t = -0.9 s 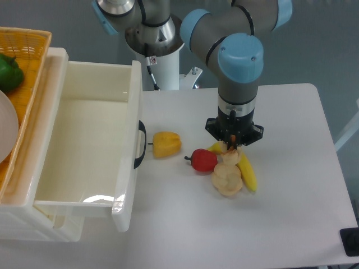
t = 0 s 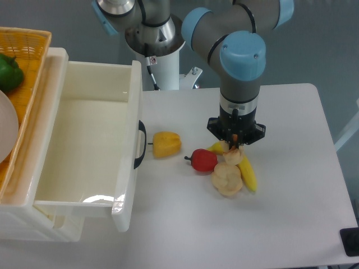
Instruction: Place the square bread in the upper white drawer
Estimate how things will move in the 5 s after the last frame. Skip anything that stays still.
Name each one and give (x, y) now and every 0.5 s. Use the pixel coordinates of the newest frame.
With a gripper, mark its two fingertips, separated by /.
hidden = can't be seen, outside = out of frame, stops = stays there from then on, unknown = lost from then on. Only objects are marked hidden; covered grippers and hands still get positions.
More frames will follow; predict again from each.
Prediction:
square bread: (232, 150) (226, 138) (218, 125) (187, 118) (144, 122) (109, 131) (93, 132) (104, 133) (104, 175) (102, 174) (100, 174)
gripper: (236, 148)/(236, 148) (234, 139)/(234, 139) (223, 122)/(223, 122) (194, 116)/(194, 116) (151, 116)/(149, 117) (116, 131)/(111, 132) (104, 131)/(95, 131) (111, 130)/(91, 130) (108, 128)/(87, 128) (129, 129)/(109, 130) (197, 125)/(168, 128)

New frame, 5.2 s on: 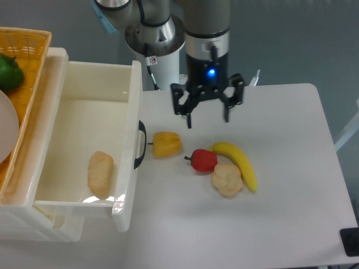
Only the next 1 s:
gripper: (229, 118)/(190, 124) (266, 113)/(227, 116) (278, 117)/(240, 119)

